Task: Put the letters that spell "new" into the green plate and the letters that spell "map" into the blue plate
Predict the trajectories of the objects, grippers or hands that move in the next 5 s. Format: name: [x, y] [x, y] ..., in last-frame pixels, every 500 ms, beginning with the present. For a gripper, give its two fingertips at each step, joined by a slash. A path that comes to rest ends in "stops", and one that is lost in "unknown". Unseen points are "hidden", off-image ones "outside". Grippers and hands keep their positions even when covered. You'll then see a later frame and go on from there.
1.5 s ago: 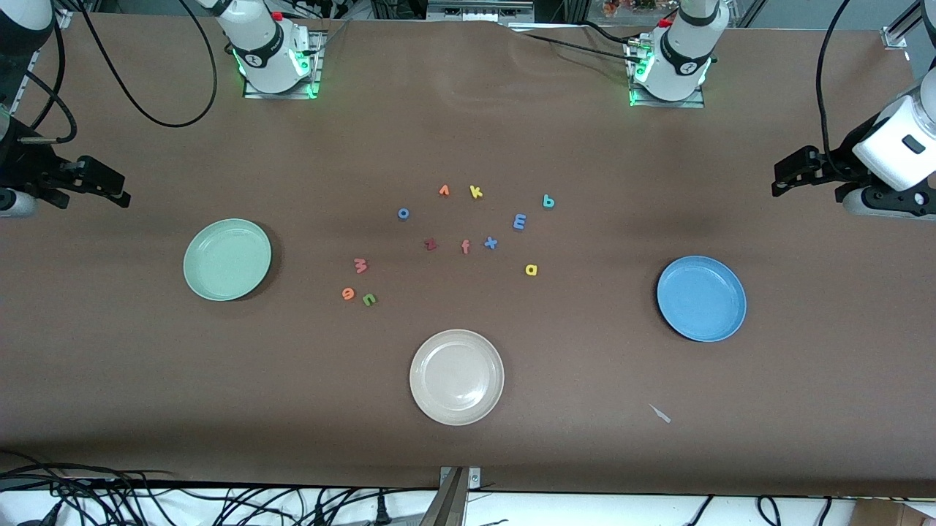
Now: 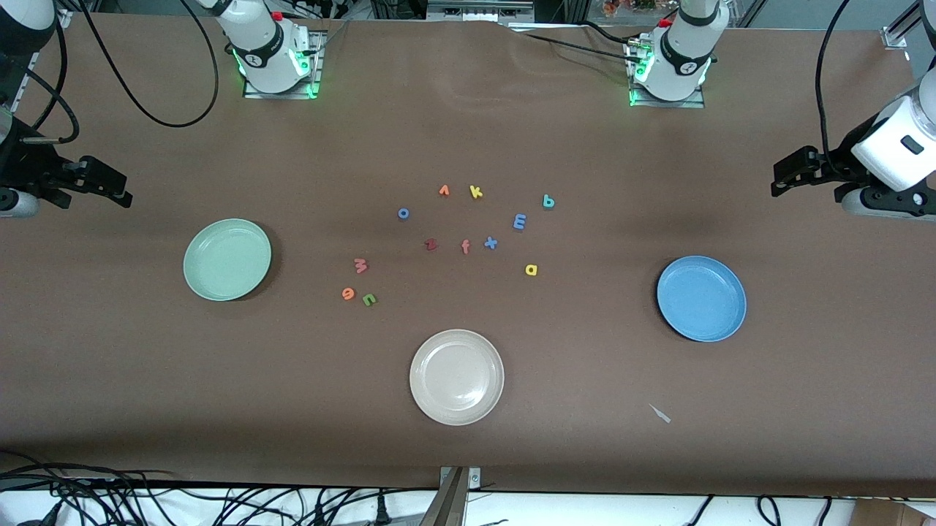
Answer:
robot's left gripper: [774, 190]/[832, 196] [774, 190]/[832, 196] [774, 190]/[832, 196] [774, 190]/[832, 196] [773, 191]/[831, 196] [773, 191]/[830, 196] [772, 191]/[830, 196] [772, 191]/[830, 196] [772, 191]/[830, 196] [771, 191]/[829, 197] [731, 209]/[784, 217]
robot's right gripper: [72, 204]/[128, 203] [72, 204]/[128, 203] [72, 204]/[128, 203] [72, 204]/[128, 203] [72, 204]/[128, 203] [72, 204]/[127, 203] [71, 204]/[127, 203] [71, 204]/[127, 203] [71, 204]/[127, 203] [72, 204]/[127, 203] [96, 220]/[147, 221]

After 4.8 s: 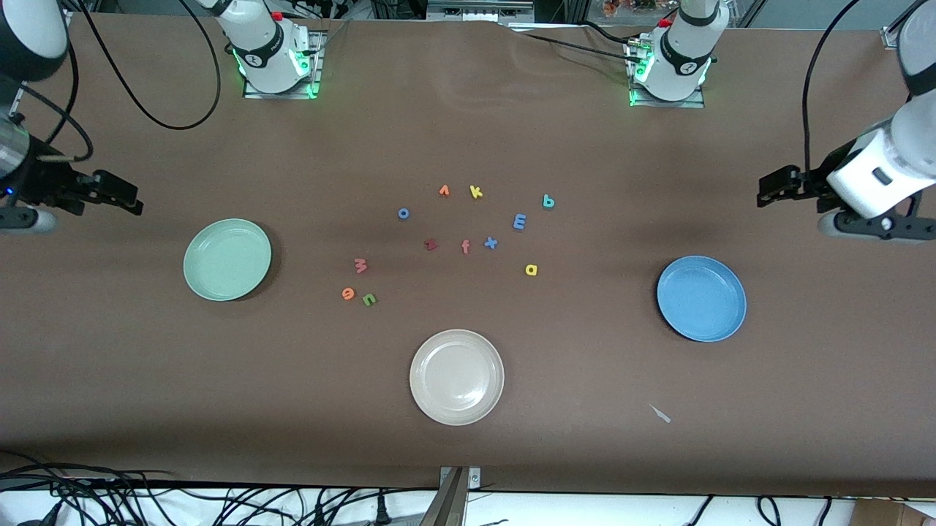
robot's left gripper: [760, 201]/[815, 206] [659, 215]/[707, 227] [569, 216]/[612, 230] [510, 211]/[547, 226] [502, 220]/[536, 233] [508, 221]/[535, 230] [512, 221]/[527, 226] [524, 225]/[535, 228] [596, 238]/[607, 243] [659, 261]/[670, 265] [675, 287]/[689, 293]
robot's right gripper: [85, 210]/[138, 210] [116, 240]/[166, 238] [137, 254]/[185, 256] [209, 283]/[248, 298] [293, 287]/[320, 313] [337, 289]/[352, 308] [342, 288]/[355, 306] [343, 295]/[349, 304] [295, 298]/[304, 306] [212, 268]/[223, 274] [204, 253]/[225, 263]

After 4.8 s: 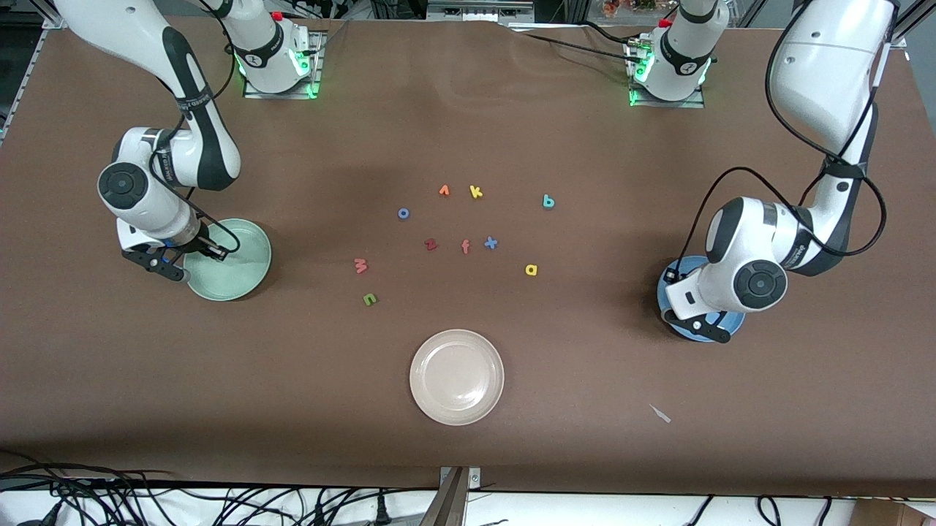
pink letter w: [360, 264] [360, 264] [360, 264] [360, 264] [360, 264] [360, 264] [318, 271] [267, 264] hidden hidden hidden
robot's left gripper: [677, 283]/[688, 287] [666, 288]/[698, 299] [613, 259]/[655, 268] [545, 225]/[584, 229] [534, 208]/[568, 212] [534, 203]/[560, 206] [538, 204]/[556, 206] [541, 204]/[553, 206] [550, 205]/[561, 206] [620, 253]/[632, 255] [689, 285]/[702, 289]
robot's right gripper: [207, 253]/[219, 259] [204, 255]/[241, 269] [297, 247]/[338, 250] [319, 260]/[359, 254] [347, 269]/[375, 263] [353, 266]/[370, 263] [327, 274]/[338, 274] [228, 263]/[240, 264] [213, 250]/[242, 252] [257, 269]/[297, 270] [322, 283]/[357, 301]

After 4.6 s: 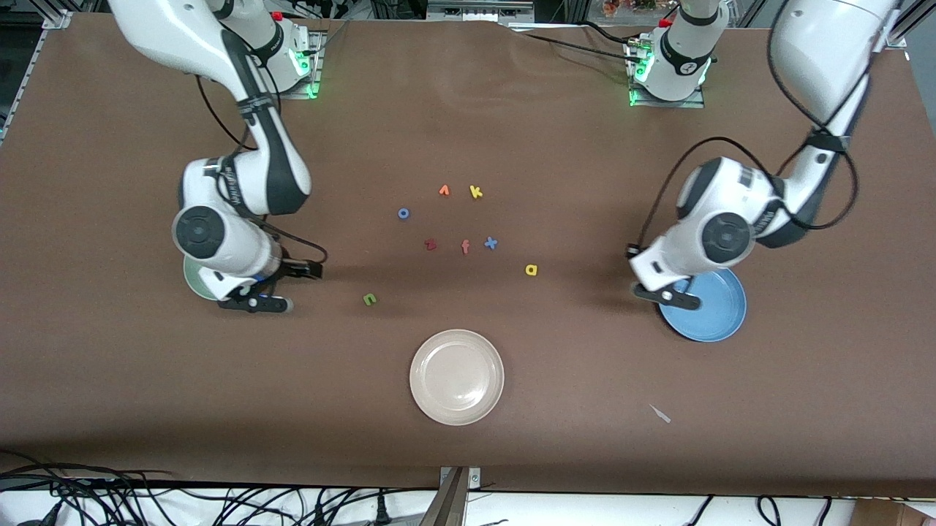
green letter n: [369, 300] hidden hidden hidden hidden hidden [237, 264] stops
yellow letter a: [531, 270] [531, 270] [531, 270] hidden hidden hidden hidden hidden hidden hidden [709, 305]
robot's left gripper: [637, 260]/[649, 263] [687, 288]/[704, 293] [647, 293]/[687, 309] [559, 265]/[597, 280] [514, 263]/[551, 274] [517, 266]/[547, 274] [525, 269]/[538, 272] [537, 271]/[548, 274] [633, 275]/[645, 279] [694, 283]/[706, 290] [696, 289]/[736, 308]
robot's right gripper: [270, 271]/[310, 274] [328, 285]/[361, 305] [355, 289]/[377, 309] [362, 293]/[375, 306] [350, 298]/[357, 306] [255, 276]/[266, 282] [219, 254]/[233, 260] [189, 256]/[228, 270] [141, 275]/[190, 287] [108, 241]/[157, 251] [104, 210]/[157, 215]

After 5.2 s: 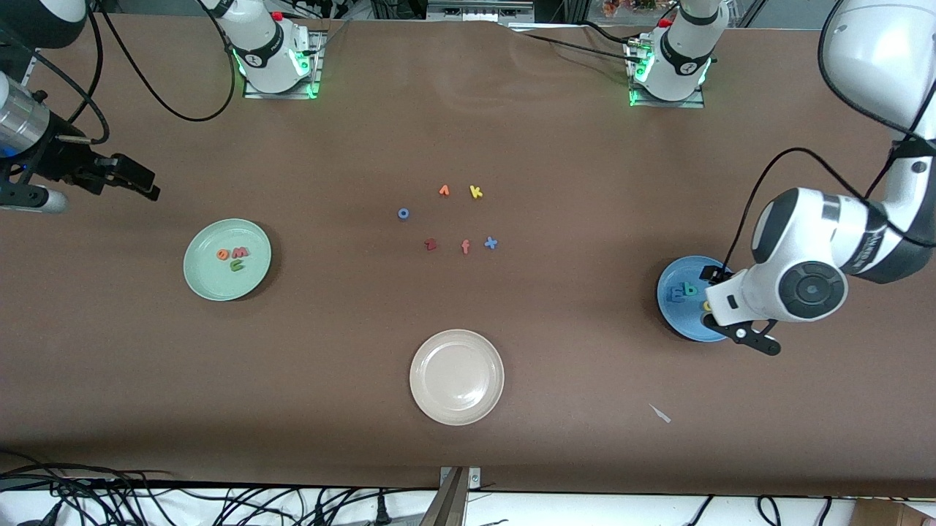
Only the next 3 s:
robot's left gripper: [713, 279]/[757, 298] [758, 250]/[812, 259] [779, 198]/[835, 203] [788, 184]/[845, 189] [784, 188]/[841, 193] stops

